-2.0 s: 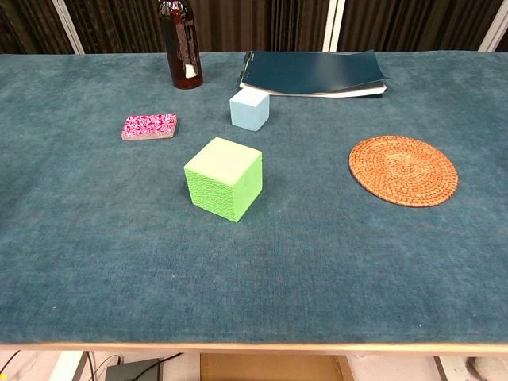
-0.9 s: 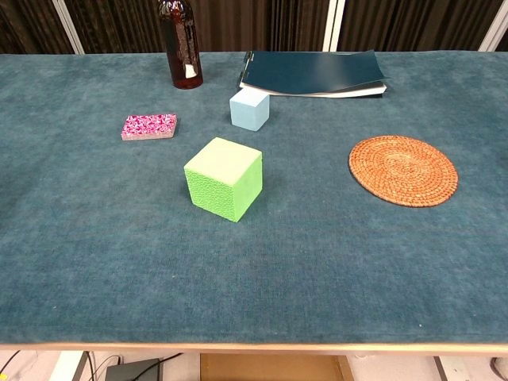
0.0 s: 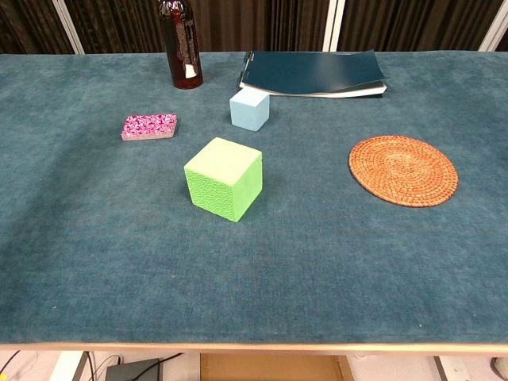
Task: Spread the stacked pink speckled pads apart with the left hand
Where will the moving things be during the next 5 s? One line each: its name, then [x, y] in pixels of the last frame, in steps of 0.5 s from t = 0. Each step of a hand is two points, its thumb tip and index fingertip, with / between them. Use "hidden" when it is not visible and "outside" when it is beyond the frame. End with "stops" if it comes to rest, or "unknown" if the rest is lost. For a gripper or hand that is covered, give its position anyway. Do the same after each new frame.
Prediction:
left hand: outside [63, 94]/[90, 44] [118, 115]/[135, 79] [139, 133]/[152, 104] [145, 136]/[156, 108] [148, 138]/[159, 113] [148, 137]/[158, 114] [147, 140]/[156, 114] [146, 139]/[155, 114] [148, 136]/[157, 111] [142, 134]/[152, 110]

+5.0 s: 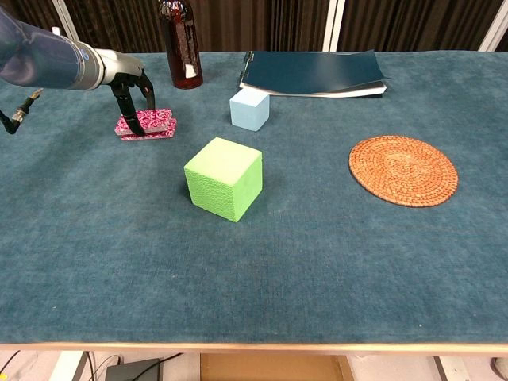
pink speckled pad: [144, 121] [140, 118] [122, 125] [112, 132] [116, 143] [118, 148] [122, 148] [118, 160] stops
pink speckled pad: [144, 123] [141, 121] [123, 129] [113, 136] [117, 146] [119, 151] [122, 151] [122, 161] stops
left hand: [142, 134]/[152, 110] [138, 133]/[148, 108] [120, 141]/[133, 115] [110, 149]/[125, 121] [113, 158]/[128, 131] [114, 164]/[129, 136] [118, 164]/[133, 136] [117, 171]/[131, 146] [116, 170]/[133, 143] [107, 167]/[126, 138] [112, 173]/[130, 144]

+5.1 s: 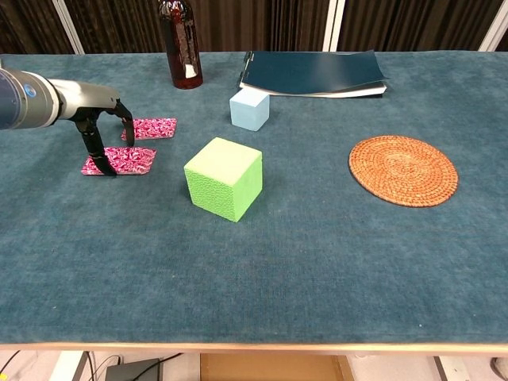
pink speckled pad: [117, 160] [117, 159] [116, 159] [115, 159] [116, 158] [116, 156] [90, 139] [78, 132] [82, 138] [85, 139] [86, 140]
left hand: [113, 175]/[131, 145] [113, 176]/[130, 147] [113, 176]/[128, 147] [111, 176]/[126, 147] [112, 174]/[127, 146] [112, 171]/[127, 144] [85, 154]/[101, 126] [72, 147]/[88, 120] [77, 152]/[91, 126] [76, 147]/[96, 117] outside

